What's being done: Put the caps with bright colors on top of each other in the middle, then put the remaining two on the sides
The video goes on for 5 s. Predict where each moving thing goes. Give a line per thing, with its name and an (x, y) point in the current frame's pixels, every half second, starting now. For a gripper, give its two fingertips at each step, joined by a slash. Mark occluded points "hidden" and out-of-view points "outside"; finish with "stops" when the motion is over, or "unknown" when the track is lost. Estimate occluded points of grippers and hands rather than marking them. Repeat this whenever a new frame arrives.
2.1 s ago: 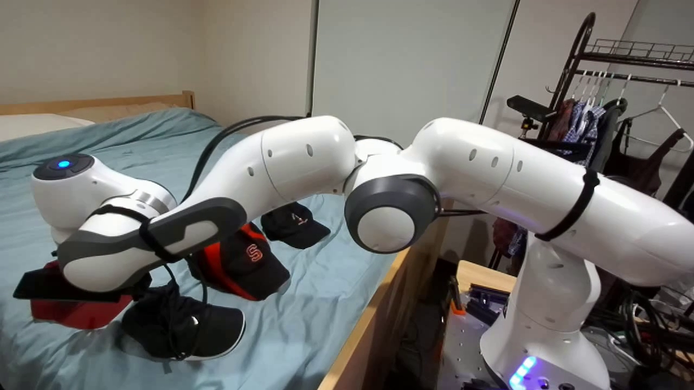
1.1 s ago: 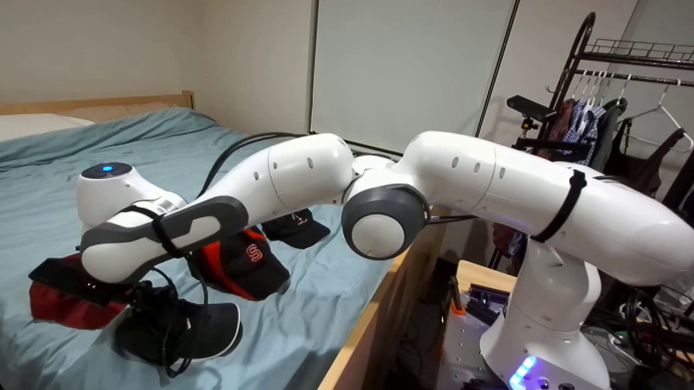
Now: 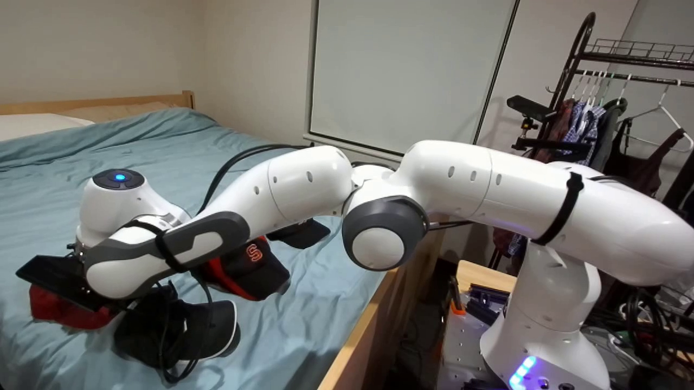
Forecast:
maroon cap: (79, 292) (77, 292) (74, 290) (66, 287) (67, 285) (66, 284) (63, 284) (55, 283) (56, 282) (79, 268) (119, 227)
gripper: (112, 310)/(75, 292) (119, 315)/(82, 298) (103, 308)/(69, 288) (87, 301)/(71, 290) (105, 299)/(82, 285) (129, 301)/(97, 281) (118, 300)/(88, 277) (104, 290)/(78, 266) (91, 280)/(78, 268) (78, 251)/(76, 249) (127, 194)/(125, 192)

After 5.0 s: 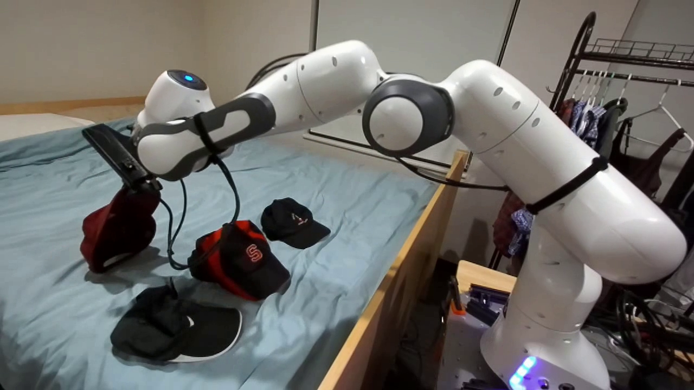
maroon cap: (119, 227) (142, 205) (164, 183) (197, 165) (221, 192) (237, 216) (246, 227) (236, 245) (240, 247) (250, 243) (253, 248)
gripper: (127, 194)/(125, 192) (154, 187)/(152, 185) (166, 163)/(165, 161) (201, 128)/(200, 126) (240, 160)/(239, 159) (244, 191)/(242, 189) (268, 209)/(267, 208) (250, 230)/(249, 228) (266, 228)/(264, 227) (285, 240)/(272, 232) (299, 237)/(275, 224)

